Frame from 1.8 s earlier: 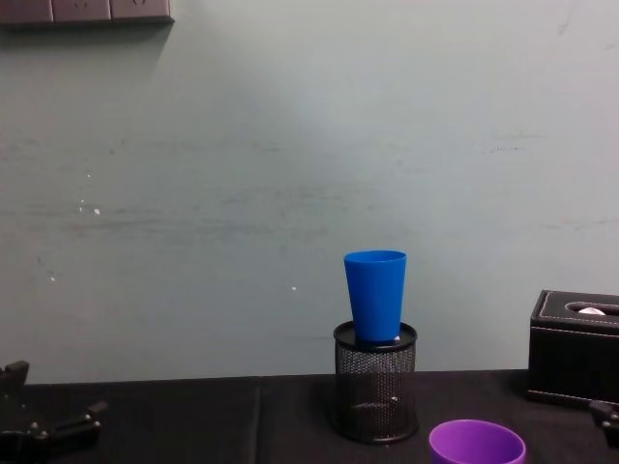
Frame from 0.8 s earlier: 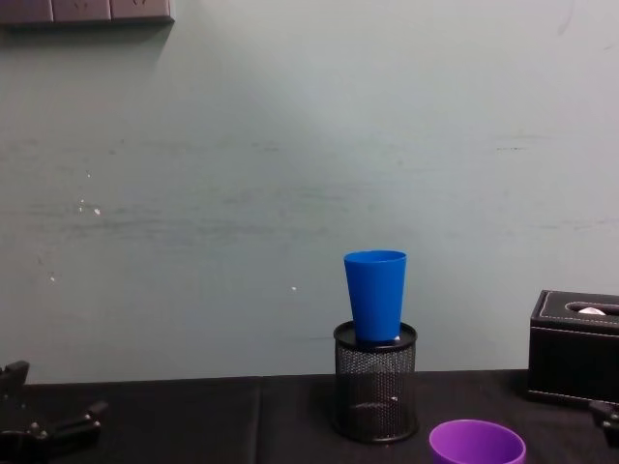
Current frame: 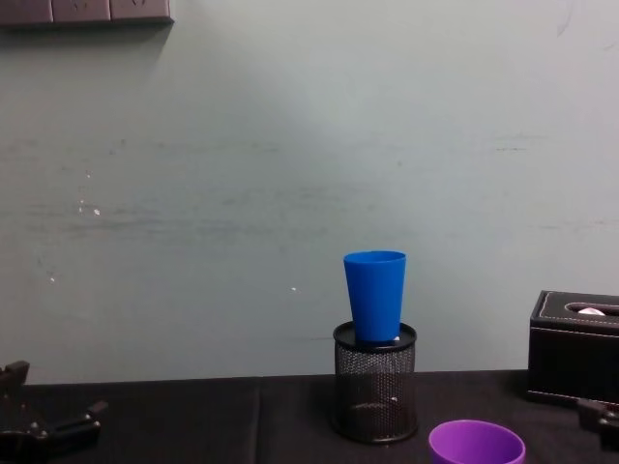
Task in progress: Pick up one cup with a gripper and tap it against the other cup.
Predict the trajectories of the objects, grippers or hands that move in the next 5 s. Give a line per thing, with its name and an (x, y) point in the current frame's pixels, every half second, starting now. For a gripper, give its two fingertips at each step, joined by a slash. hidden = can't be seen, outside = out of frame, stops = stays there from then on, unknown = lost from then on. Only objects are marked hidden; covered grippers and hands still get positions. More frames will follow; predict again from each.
robot's right gripper: (585, 414)/outside (557, 441)/outside outside/(577, 432) outside/(562, 454) outside/(561, 462) outside/(561, 462) outside/(540, 456) outside/(516, 451) outside/(504, 444) outside/(495, 440) outside/(489, 438)

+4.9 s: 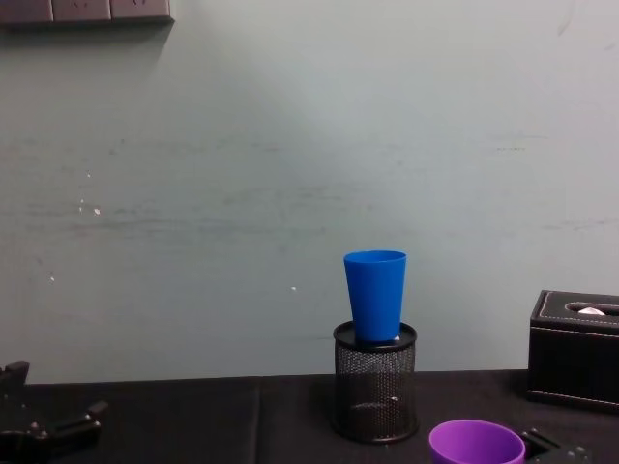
purple plastic cup: (474, 462) (474, 462) (475, 462) (479, 454) (494, 412) (512, 367) (518, 354) stops
robot's right gripper: outside/(489, 438) outside/(484, 440) outside/(481, 442) outside/(482, 437) (453, 397)/(498, 374) (477, 331)/(523, 313) stops

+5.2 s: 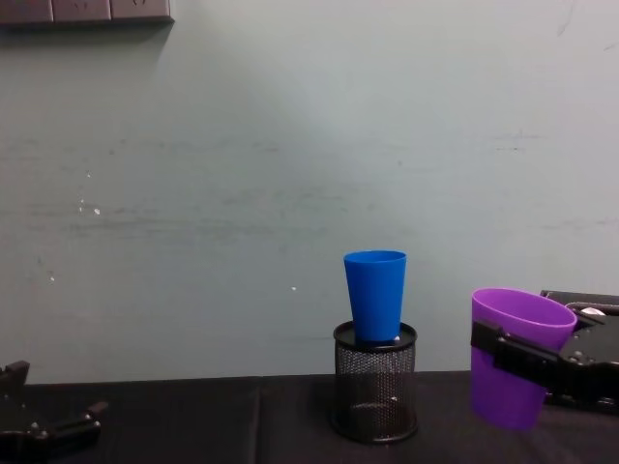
purple plastic cup: (517, 356) (517, 356) (506, 349) (488, 339) (463, 314) (441, 298) (424, 291) (417, 285) (412, 281) (409, 277) (407, 273)
robot's right gripper: (476, 332)/(522, 313) (476, 332)/(522, 313) (476, 332)/(522, 313) (448, 317)/(494, 300) (423, 293)/(468, 277) (404, 277)/(448, 263) (389, 270)/(430, 255) (383, 264)/(424, 250) (381, 261)/(421, 248) (376, 257)/(416, 242) (376, 253)/(415, 240)

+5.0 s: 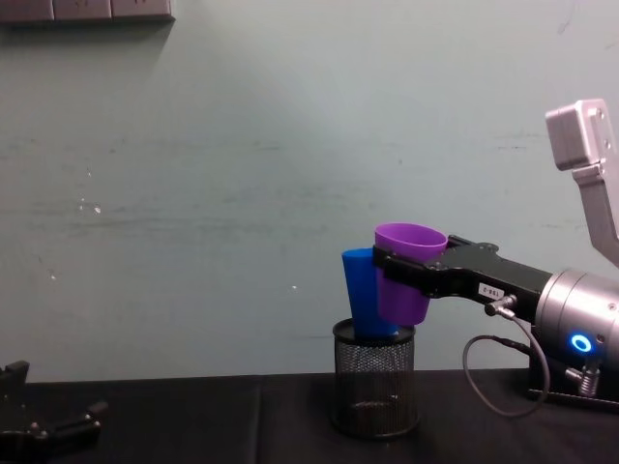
purple plastic cup: (407, 273) (411, 276) (420, 286) (425, 290) (427, 292) (426, 292) (428, 299) (438, 329) (456, 388) (466, 425) (467, 450)
robot's right gripper: (376, 253)/(415, 240) (380, 255)/(419, 243) (387, 266)/(426, 253) (393, 272)/(433, 258) (392, 271)/(432, 257) (392, 270)/(432, 257) (392, 276)/(431, 262) (402, 306)/(442, 290) (419, 365)/(458, 346) (433, 413)/(471, 390) (432, 445)/(469, 418)

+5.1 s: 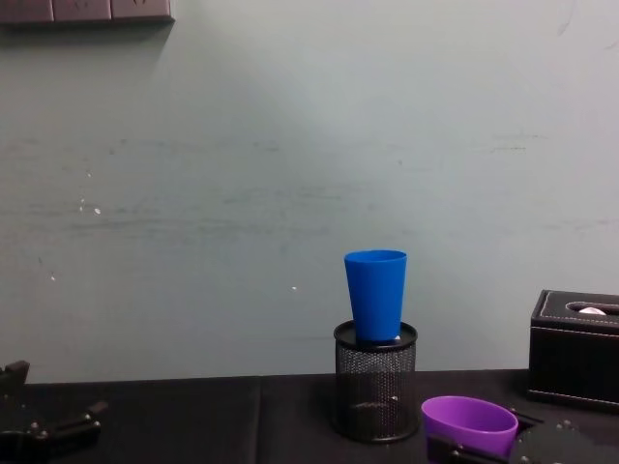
robot's right gripper: (431, 446)/(469, 419) (432, 452)/(469, 424) (432, 461)/(468, 432) (430, 462)/(470, 429) outside/(476, 426) (425, 460)/(475, 420) (427, 437)/(478, 397) (428, 415)/(480, 376) (428, 417)/(479, 379) (428, 417)/(479, 379) (439, 396)/(493, 362)

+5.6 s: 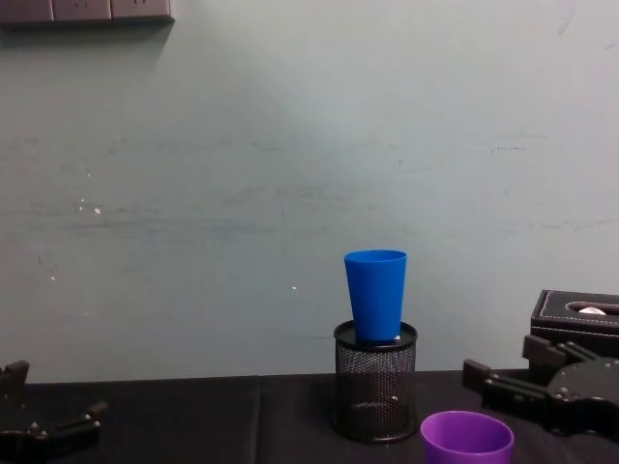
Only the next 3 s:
robot's right gripper: (465, 373)/(524, 347) (496, 366)/(558, 346) (529, 377)/(594, 359) (526, 408)/(590, 388) (523, 420)/(587, 399) stops

